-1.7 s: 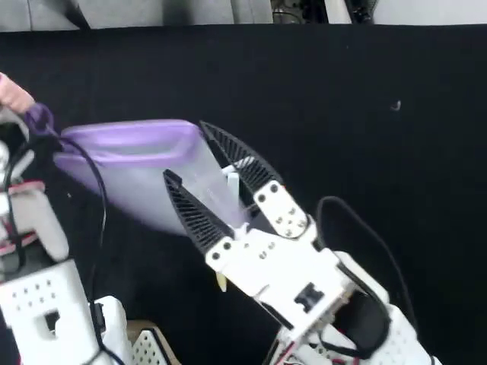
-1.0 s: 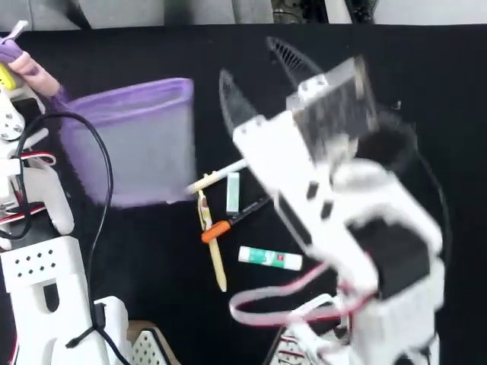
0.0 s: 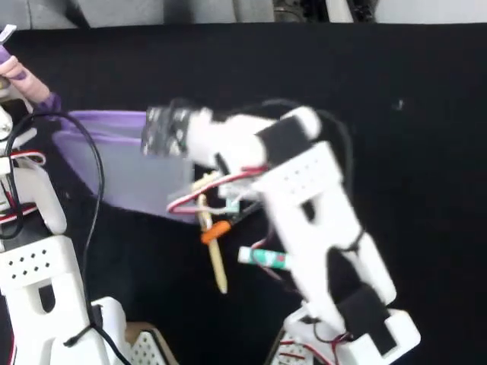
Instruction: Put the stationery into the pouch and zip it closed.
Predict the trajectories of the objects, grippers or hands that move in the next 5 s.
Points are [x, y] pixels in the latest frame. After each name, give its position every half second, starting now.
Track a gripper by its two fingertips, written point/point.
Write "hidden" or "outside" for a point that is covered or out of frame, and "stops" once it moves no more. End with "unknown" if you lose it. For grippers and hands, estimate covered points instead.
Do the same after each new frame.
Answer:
purple mesh zipper pouch: [131, 164] [93, 169] [78, 172] [79, 174] [81, 176] [105, 167] [129, 210] [153, 254] [172, 267] [200, 251] [243, 205]
orange and black pen: [243, 214] [245, 214] [250, 213] [259, 211] [268, 209] [251, 111] [272, 89] [293, 67] [304, 72] [317, 78] [338, 74]
left gripper: outside outside outside outside outside [0, 11]/[2, 11] [32, 39]/[38, 39] [64, 66]/[73, 67] [106, 89]/[116, 92] [148, 73]/[157, 76] [183, 0]/[193, 0]
right gripper: [221, 182]/[247, 156] [226, 218]/[228, 197] [233, 229]/[226, 212] [240, 225]/[236, 209] [247, 221]/[245, 207] [231, 109]/[245, 94] [266, 71]/[284, 62] [302, 33]/[324, 31] [322, 50]/[346, 46] [339, 68]/[366, 63] [358, 65]/[387, 62]

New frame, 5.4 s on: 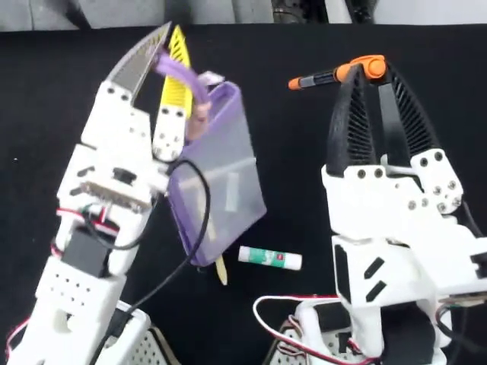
purple mesh zipper pouch: [215, 173] [217, 175] [219, 176] [228, 176] [232, 178] [235, 180] [239, 181] [242, 183] [243, 183] [237, 181] [220, 176]
orange and black pen: [337, 75] [336, 74] [334, 74] [319, 76] [310, 81] [309, 97] [308, 112] [297, 124] [270, 145] [253, 171] [248, 171]
left gripper: [171, 22]/[178, 25] [191, 99]/[198, 102] [223, 171]/[230, 174] [239, 194]/[245, 198] [245, 199]/[250, 204] [249, 204]/[254, 209] [253, 209]/[258, 214] [255, 212]/[261, 217] [256, 212]/[261, 217] [247, 203]/[252, 207] [220, 177]/[225, 180]
right gripper: [358, 65]/[387, 63] [356, 65]/[385, 62] [354, 64]/[382, 61] [334, 64]/[359, 61] [333, 83]/[358, 80] [330, 98]/[356, 94] [326, 114]/[354, 108] [311, 120]/[337, 114] [283, 123]/[321, 107] [276, 164]/[332, 127] [275, 224]/[317, 182]

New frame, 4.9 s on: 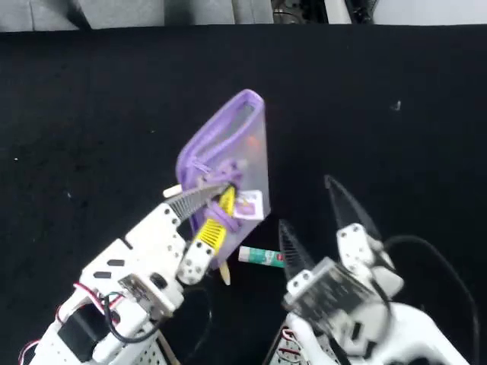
purple mesh zipper pouch: [224, 176] [201, 175] [199, 175] [195, 179] [194, 189] [197, 193] [199, 193] [188, 193] [156, 196] [128, 198] [111, 191]
orange and black pen: [251, 172] [234, 169] [232, 169] [227, 172] [222, 178] [224, 181] [223, 182] [205, 187] [164, 196] [129, 202] [117, 193]
green and white glue stick: [270, 259] hidden hidden hidden hidden [274, 249] [274, 248] [274, 248] hidden hidden hidden
left gripper: [228, 184]/[234, 187] [185, 147]/[191, 150] [183, 146]/[189, 149] [158, 136]/[165, 138] [114, 120]/[121, 121] [97, 115]/[103, 116] [73, 111]/[79, 112] [37, 93]/[45, 94] [16, 50]/[25, 49] [0, 14]/[9, 14] outside
right gripper: [282, 221]/[327, 176] [247, 240]/[275, 208] [247, 257]/[266, 222] [248, 267]/[260, 229] [255, 265]/[268, 225] [263, 261]/[281, 227] [265, 260]/[282, 234] [266, 261]/[282, 235] [268, 264]/[282, 238] [270, 265]/[281, 239] [267, 262]/[275, 239]

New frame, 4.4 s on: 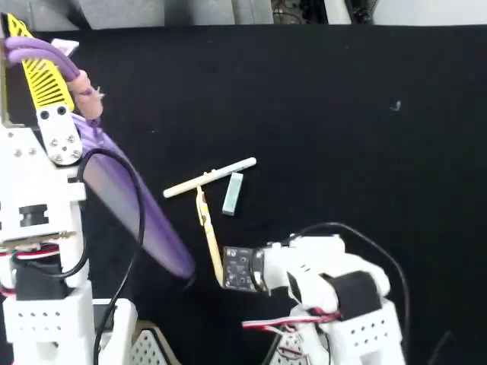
purple mesh zipper pouch: [131, 199] [114, 193] [97, 186] [81, 179] [109, 182] [137, 185] [148, 195] [133, 227] [143, 231] [190, 198] [232, 209]
orange and black pen: [131, 204] [119, 194] [108, 185] [97, 176] hidden hidden hidden hidden hidden hidden hidden
green and white glue stick: hidden hidden hidden hidden hidden hidden hidden [300, 57] [301, 35] hidden hidden
yellow pen: [211, 237] [211, 237] [211, 237] [211, 237] [211, 237] [211, 237] [211, 237] [211, 237] [213, 237] [221, 235] [222, 235]
left gripper: [0, 14]/[9, 14] outside outside outside outside outside [107, 39]/[115, 40] [111, 103]/[119, 106] [200, 101]/[208, 105] [222, 17]/[230, 21] [264, 21]/[272, 26]
right gripper: [270, 266]/[282, 240] [268, 262]/[276, 239] [265, 259]/[271, 239] [263, 255]/[266, 238] [268, 206]/[276, 192] [272, 158]/[285, 146] [280, 102]/[300, 92] [278, 41]/[312, 33] [277, 17]/[316, 8] outside outside

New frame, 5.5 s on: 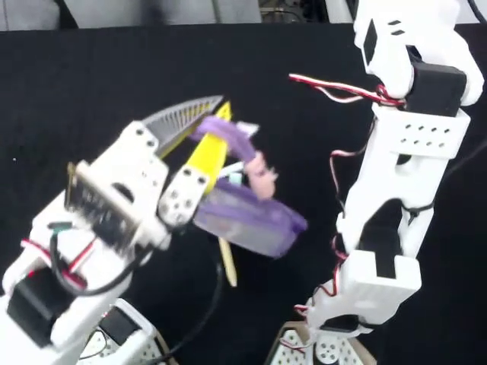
purple mesh zipper pouch: [245, 218] [171, 230] [143, 194] [142, 181] [148, 173] [151, 167] stops
orange and black pen: [240, 232] [174, 221] [159, 218] [154, 210] [152, 202] stops
green and white glue stick: hidden hidden hidden hidden hidden [272, 38] [216, 57] [250, 88] [252, 104] [227, 84] [204, 76]
left gripper: [222, 97]/[229, 102] [86, 86]/[96, 88] [78, 33]/[86, 36] [69, 55]/[77, 57] [61, 95]/[69, 97] [72, 119]/[79, 121] stops
right gripper: outside outside outside outside outside [263, 4]/[297, 0] [198, 26]/[231, 17] [234, 57]/[276, 45] [235, 78]/[278, 64] [206, 65]/[242, 51] [185, 62]/[217, 49]

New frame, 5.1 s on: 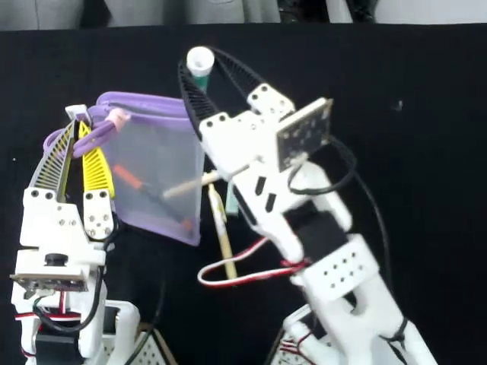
purple mesh zipper pouch: [151, 167] [151, 167] [145, 173] [139, 178] [133, 182] [129, 181] [129, 181] [129, 181] [129, 181] [131, 185] [134, 191]
orange and black pen: [153, 198] [153, 198] [150, 206] [148, 213] [145, 220] [145, 220] [145, 220] [145, 221] [145, 221] [147, 224] [148, 226]
green and white glue stick: [199, 75] [194, 94] [183, 137] [173, 180] [164, 213] [163, 212] [163, 212] [164, 214] [164, 214] [165, 216] [167, 219]
mint green eraser: [233, 193] hidden hidden hidden [233, 193] [233, 193] hidden [233, 193] [233, 193] [210, 157] [180, 111]
left gripper: [75, 119]/[81, 121] [74, 120]/[81, 121] [72, 120]/[80, 121] [71, 121]/[79, 121] [64, 121]/[73, 121] [45, 121]/[54, 122] [45, 121]/[54, 121] [40, 119]/[49, 119] [40, 119]/[49, 119] [47, 120]/[55, 120] [56, 121]/[64, 122]
right gripper: [182, 62]/[212, 49] [180, 83]/[207, 74] [199, 110]/[238, 91] [219, 136]/[269, 109] [234, 162]/[289, 130] [227, 182]/[265, 163] [222, 183]/[254, 171] [224, 186]/[249, 178] [226, 184]/[244, 181] [200, 150]/[220, 143] [168, 106]/[192, 96]

